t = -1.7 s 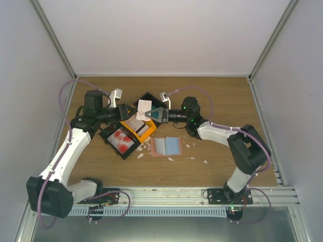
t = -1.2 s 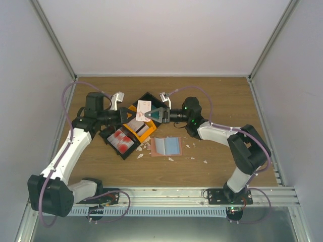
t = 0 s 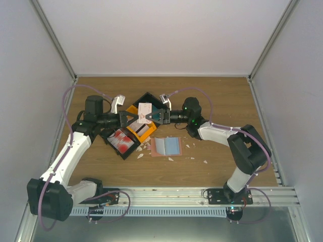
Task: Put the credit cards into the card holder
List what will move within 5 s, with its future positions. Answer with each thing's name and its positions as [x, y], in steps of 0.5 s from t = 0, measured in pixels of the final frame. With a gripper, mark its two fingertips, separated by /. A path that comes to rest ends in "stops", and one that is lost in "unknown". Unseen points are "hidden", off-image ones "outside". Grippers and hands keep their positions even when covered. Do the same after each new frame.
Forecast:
white patterned card: [145, 113] [145, 114] [145, 114] [143, 112] [143, 117] [156, 138] [162, 143] [164, 143] [167, 146] [171, 145] [173, 145]
white patterned card: [145, 113] [146, 114] [146, 114] [155, 114] [170, 117] [181, 131] [182, 139] [181, 142] [182, 143] stops
robot's left gripper: [137, 117]/[138, 117] [139, 119]/[140, 119] [142, 119]/[142, 119] [141, 118]/[141, 117] [137, 118]/[137, 118] [156, 145]/[156, 145] [162, 144]/[162, 144] [163, 147]/[163, 147] [166, 149]/[166, 149] [169, 149]/[169, 149] [170, 149]/[172, 149]
robot's right gripper: [146, 117]/[146, 117] [147, 118]/[147, 118] [147, 118]/[147, 118] [153, 118]/[153, 118] [171, 117]/[172, 117] [183, 137]/[183, 137] [182, 144]/[182, 144] [182, 145]/[182, 145] stops

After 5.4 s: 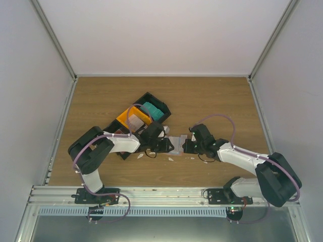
white patterned card: [174, 145] [174, 145] [174, 145] [175, 145] [176, 145] [176, 144] [176, 144] [175, 143] [171, 143] [167, 143] [167, 143]
white patterned card: [184, 143] [184, 143] [185, 143] [186, 142] [187, 141] [187, 141] [185, 142] [183, 141] [177, 140] [174, 141] [178, 137]
robot's left gripper: [170, 149]/[174, 149] [164, 151]/[173, 151] [166, 149]/[169, 149] [168, 149]/[169, 149] [169, 149]/[169, 149] [170, 148]/[171, 148] [171, 149]/[171, 149] [170, 149]/[171, 149] [165, 142]/[168, 142] [160, 144]/[163, 144] [160, 145]/[165, 146]
robot's right gripper: [183, 146]/[184, 146] [184, 146]/[184, 146] [185, 146]/[185, 146] [186, 146]/[187, 146] [187, 144]/[187, 144] [187, 144]/[187, 144] [185, 145]/[186, 145] [182, 144]/[183, 144] [177, 143]/[177, 143] [172, 145]/[173, 145] [178, 139]/[178, 139]

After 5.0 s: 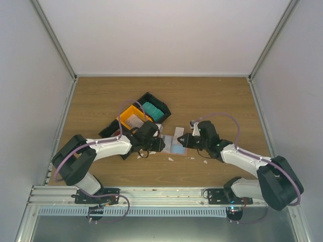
white patterned card: [167, 143] [167, 144] [167, 144] [167, 144] [168, 144] [168, 145] [168, 145] [168, 145] [169, 146] [172, 146] [177, 147]
white patterned card: [178, 136] [176, 143] [175, 145] [174, 146] [175, 146] [176, 145] [176, 146] [173, 146] [171, 146] [174, 147] [180, 147]
pink card holder with blue sleeves: [171, 145] [171, 145] [171, 145] [172, 145] [172, 146] [172, 146] [173, 146] [174, 146] [174, 147] [179, 147] [184, 148]
robot's left gripper: [160, 145]/[165, 146] [155, 145]/[161, 146] [156, 145]/[159, 146] [156, 145]/[159, 146] [156, 145]/[159, 146] [157, 145]/[159, 146] [157, 146]/[159, 146] [158, 146]/[160, 146] [159, 147]/[161, 147] [162, 149]/[164, 149] [165, 153]/[168, 153]
robot's right gripper: [178, 139]/[179, 139] [176, 146]/[177, 146] [175, 147]/[175, 147] [174, 148]/[175, 148] [175, 148]/[175, 148] [176, 148]/[176, 148] [176, 149]/[176, 149] [173, 148]/[174, 148] [170, 148]/[171, 148] [169, 145]/[176, 149] [178, 144]/[186, 147]

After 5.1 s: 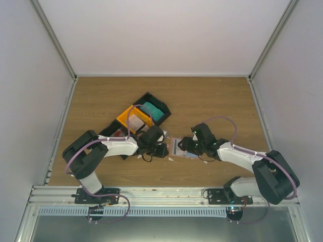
black and orange three-bin card tray: [135, 125] [135, 125] [135, 125] [135, 125] [135, 125] [138, 123] [144, 118] [145, 116] stops
white card with red circles: [122, 142] [122, 142] [122, 142] [122, 142] [122, 142] [125, 140] [131, 136] [133, 134] stops
robot's left gripper: [166, 153]/[168, 153] [167, 152]/[170, 153] [169, 153]/[171, 153] [167, 152]/[172, 152] [148, 138]/[153, 138] [125, 140]/[129, 139] [134, 123]/[141, 123] [131, 127]/[137, 127] [133, 132]/[138, 131] [134, 132]/[140, 132] [133, 131]/[141, 132]
robot's right gripper: [178, 144]/[187, 147] [181, 146]/[187, 147] [177, 146]/[183, 147] [177, 145]/[185, 146] [181, 134]/[191, 135] [173, 135]/[181, 135] [162, 127]/[169, 126] [157, 129]/[164, 127] [148, 133]/[156, 130] [148, 135]/[156, 131] [147, 136]/[155, 131]

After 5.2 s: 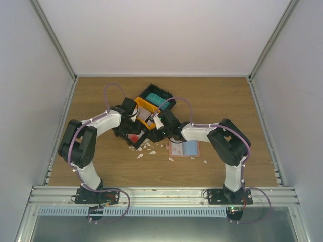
white card with red circles: [133, 134] [133, 134] [133, 134] [133, 134] [133, 134] [136, 135] [142, 123] [156, 120] [171, 129] [178, 139] [179, 144]
robot's left gripper: [132, 132]/[141, 132] [133, 133]/[140, 133] [136, 132]/[141, 133] [139, 135]/[143, 135] [139, 137]/[142, 137] [138, 133]/[138, 133] [137, 119]/[138, 119] [153, 117]/[153, 117] [171, 128]/[171, 128] [174, 138]/[174, 138] [177, 142]/[177, 142]
robot's right gripper: [147, 136]/[155, 131] [146, 136]/[154, 131] [146, 135]/[154, 131] [146, 135]/[154, 131] [151, 135]/[159, 132] [152, 131]/[160, 129] [161, 127]/[170, 124] [180, 122]/[192, 120] [191, 132]/[202, 131] [192, 144]/[201, 144] [193, 147]/[202, 148]

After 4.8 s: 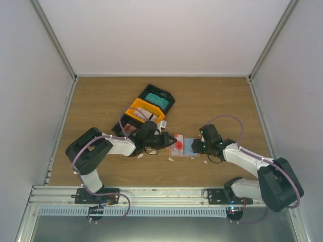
white card with red circles: [179, 143] [179, 145] [179, 146] [181, 146] [183, 146] [183, 146] stops
robot's left gripper: [176, 141]/[176, 141] [177, 143]/[177, 143] [177, 144]/[178, 144] [179, 145]/[179, 145] [180, 145]/[181, 144] [180, 146]/[181, 146] [181, 148]/[183, 147] [182, 148]/[185, 147] [181, 149]/[188, 147] [177, 149]/[184, 148] [180, 150]/[181, 150]

